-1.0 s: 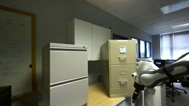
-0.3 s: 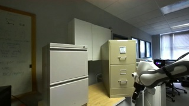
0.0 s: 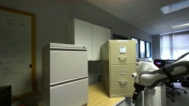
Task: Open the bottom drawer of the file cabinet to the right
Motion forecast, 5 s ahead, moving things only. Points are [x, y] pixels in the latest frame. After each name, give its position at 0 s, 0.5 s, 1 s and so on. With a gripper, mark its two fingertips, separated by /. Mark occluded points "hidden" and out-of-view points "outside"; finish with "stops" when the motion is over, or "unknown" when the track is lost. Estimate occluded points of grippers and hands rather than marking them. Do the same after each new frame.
gripper: [137, 97]/[134, 102] [134, 94]/[130, 99] [128, 88]/[123, 91] [122, 83]/[117, 82] [124, 81]/[119, 78] [124, 84]/[120, 79] [126, 86]/[122, 81] [127, 85]/[124, 79] [126, 86]/[123, 80] [127, 85]/[125, 79] [126, 82]/[125, 80]

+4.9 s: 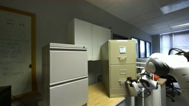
beige file cabinet drawer: [123, 76] [123, 76] [123, 76] [123, 77] [125, 78] [126, 79] [128, 80] [129, 82] [132, 84] [133, 85] [133, 85]
gripper: [126, 83]/[125, 80] [124, 81]/[123, 81] [120, 82]/[120, 81] [121, 82]/[121, 82] [122, 83]/[122, 83] [124, 85]/[124, 85] [126, 87]/[126, 87] [129, 89]/[129, 89] [130, 92]/[130, 92] [132, 95]/[131, 93] [135, 98]/[132, 92]

